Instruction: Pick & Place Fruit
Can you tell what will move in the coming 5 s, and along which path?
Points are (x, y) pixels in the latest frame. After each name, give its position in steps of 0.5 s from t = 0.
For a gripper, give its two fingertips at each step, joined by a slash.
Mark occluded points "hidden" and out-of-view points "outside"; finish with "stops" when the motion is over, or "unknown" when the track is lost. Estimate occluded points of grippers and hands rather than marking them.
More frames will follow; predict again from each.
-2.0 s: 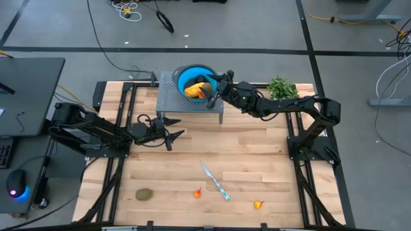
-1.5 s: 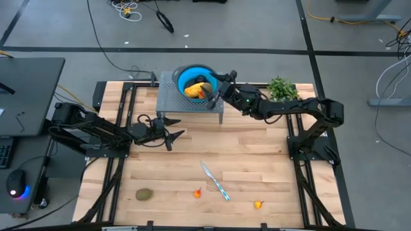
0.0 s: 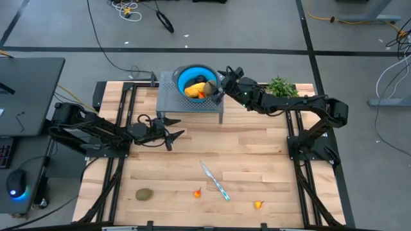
robot's left gripper: (181, 121)/(185, 131) (181, 121)/(185, 131) (181, 121)/(185, 131) (181, 121)/(185, 131) (181, 121)/(185, 131) (181, 121)/(185, 130) (181, 121)/(185, 130) (181, 122)/(185, 131) (182, 130)/(185, 139) (180, 133)/(183, 142) (180, 148)/(180, 157)
robot's right gripper: (209, 82)/(218, 71) (207, 87)/(216, 75) (209, 88)/(217, 77) (207, 89)/(216, 77) (209, 117)/(213, 103) (221, 145)/(223, 132) (219, 146)/(222, 134) (221, 147)/(223, 134) (220, 144)/(221, 131) (219, 144)/(219, 130) (219, 148)/(219, 135)

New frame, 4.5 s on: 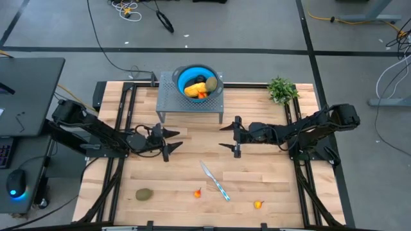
robot's left gripper: (180, 133)/(183, 142) (180, 148)/(180, 157) (179, 167)/(180, 176) (159, 193)/(161, 202) (152, 196)/(155, 205) (149, 193)/(153, 205) (143, 187)/(151, 198) (138, 186)/(147, 196) (134, 188)/(143, 198) (139, 190)/(147, 198) (138, 188)/(144, 197)

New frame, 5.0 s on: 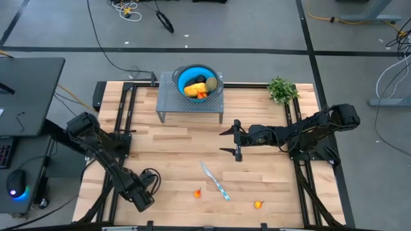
brown kiwi: hidden (169, 154) (182, 127) (190, 101) (190, 90) (189, 78) stops
robot's left gripper: (138, 188)/(144, 197) (159, 171)/(164, 179) (184, 120)/(191, 130) (188, 83)/(196, 92) (190, 70)/(197, 79) (191, 69)/(200, 77) (191, 70)/(202, 80) (198, 85)/(206, 99) (199, 120)/(204, 135) (187, 132)/(194, 146) (186, 132)/(193, 146)

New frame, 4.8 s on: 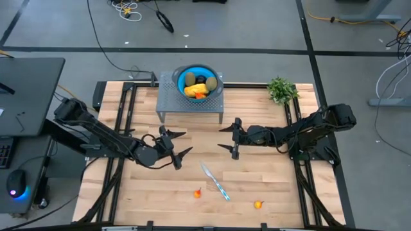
robot's left gripper: (186, 132)/(193, 146) (187, 130)/(193, 144) (193, 135)/(197, 148) (193, 137)/(197, 151) (204, 151)/(207, 165) (206, 168)/(208, 183) (202, 180)/(204, 195) (203, 188)/(206, 203) (199, 186)/(203, 200) (197, 185)/(201, 199) (198, 185)/(201, 196)
robot's right gripper: (218, 144)/(219, 131) (218, 145)/(219, 131) (218, 145)/(220, 132) (218, 144)/(220, 131) (218, 143)/(220, 129) (218, 143)/(221, 130) (219, 145)/(221, 132) (221, 153)/(222, 140) (224, 163)/(223, 150) stops

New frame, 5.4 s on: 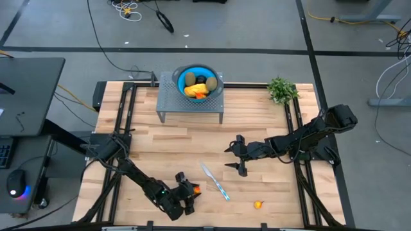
small red-orange fruit: (196, 190) (198, 189) (201, 178) (204, 131) (198, 85) (201, 89) (204, 93) stops
robot's left gripper: (198, 187)/(200, 195) (198, 189)/(200, 195) (205, 177)/(207, 184) (208, 124)/(212, 130) (199, 80)/(205, 84) (196, 81)/(204, 87) (200, 105)/(207, 114) (197, 153)/(202, 164) (199, 159)/(204, 169) (203, 155)/(208, 165) (204, 156)/(208, 166)
robot's right gripper: (225, 165)/(224, 152) (225, 165)/(224, 152) (225, 165)/(225, 152) (225, 165)/(225, 152) (225, 165)/(225, 152) (225, 165)/(225, 152) (227, 166)/(226, 153) (226, 172)/(225, 158) (236, 192)/(230, 178) (251, 206)/(245, 192) (260, 211)/(254, 197)

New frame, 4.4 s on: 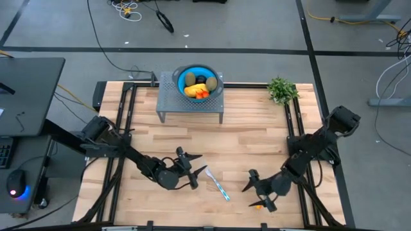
small yellow fruit: (258, 205) (258, 205) (258, 205) (258, 204) (257, 202) (257, 200) (257, 202) (257, 202) (255, 197) (245, 173) (227, 139)
robot's right gripper: (249, 206)/(242, 192) (260, 212)/(254, 198) (258, 212)/(253, 198) (257, 210)/(253, 195) (257, 207)/(253, 193) (256, 204)/(254, 195) (257, 208)/(254, 199) (257, 207)/(254, 200) (254, 204)/(252, 197) (243, 179)/(244, 172) (219, 145)/(221, 139)

